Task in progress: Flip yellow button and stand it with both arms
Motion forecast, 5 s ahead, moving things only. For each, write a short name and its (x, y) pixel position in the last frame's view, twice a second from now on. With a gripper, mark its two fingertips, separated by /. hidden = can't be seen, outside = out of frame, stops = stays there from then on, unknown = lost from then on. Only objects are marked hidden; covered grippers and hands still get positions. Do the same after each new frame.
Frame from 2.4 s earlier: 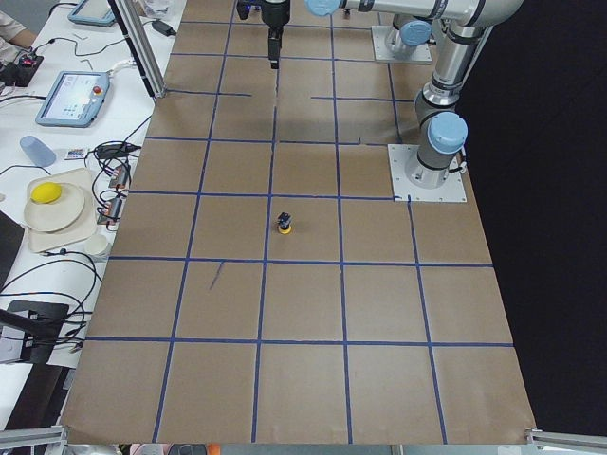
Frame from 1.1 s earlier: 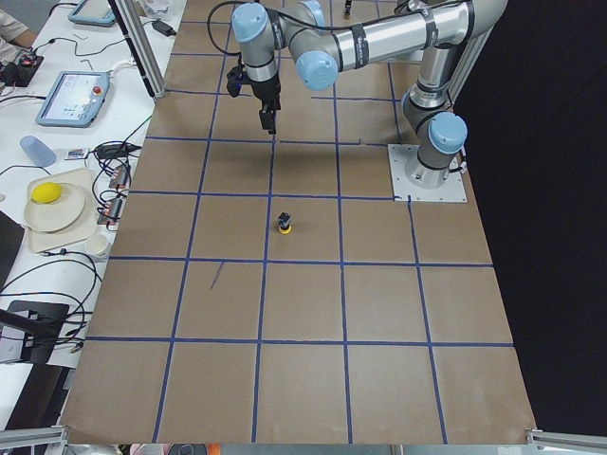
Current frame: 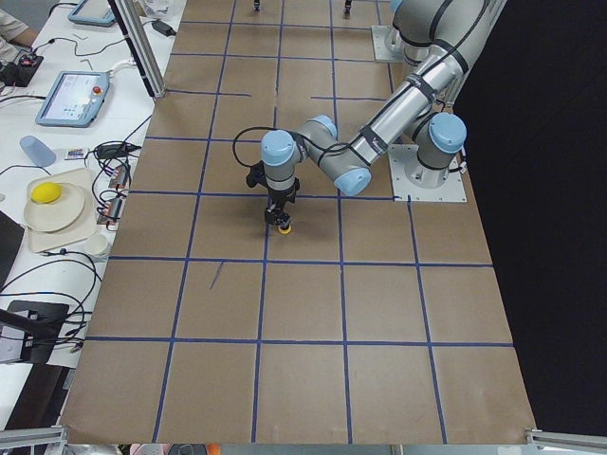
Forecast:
robot's left gripper: (277, 224)/(292, 203) (277, 229)/(292, 210) (279, 226)/(287, 217) (271, 199)/(279, 191) (274, 131)/(279, 120) (277, 58)/(278, 46) outside outside stops

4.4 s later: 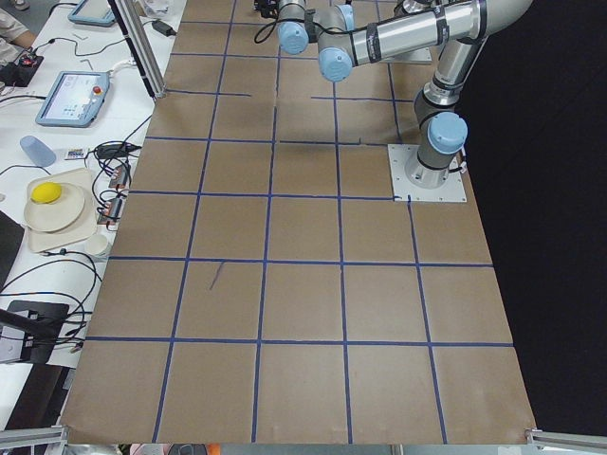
robot's left gripper: outside outside outside outside outside (288, 1)/outside (274, 41)/(273, 16) (268, 83)/(270, 60) (276, 84)/(278, 66) (276, 78)/(278, 60) (276, 76)/(277, 56)

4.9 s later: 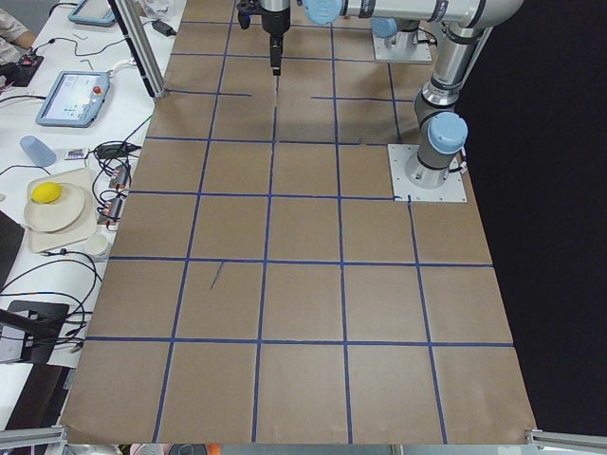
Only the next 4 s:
robot's right gripper: outside outside (302, 1)/outside outside outside outside outside outside outside

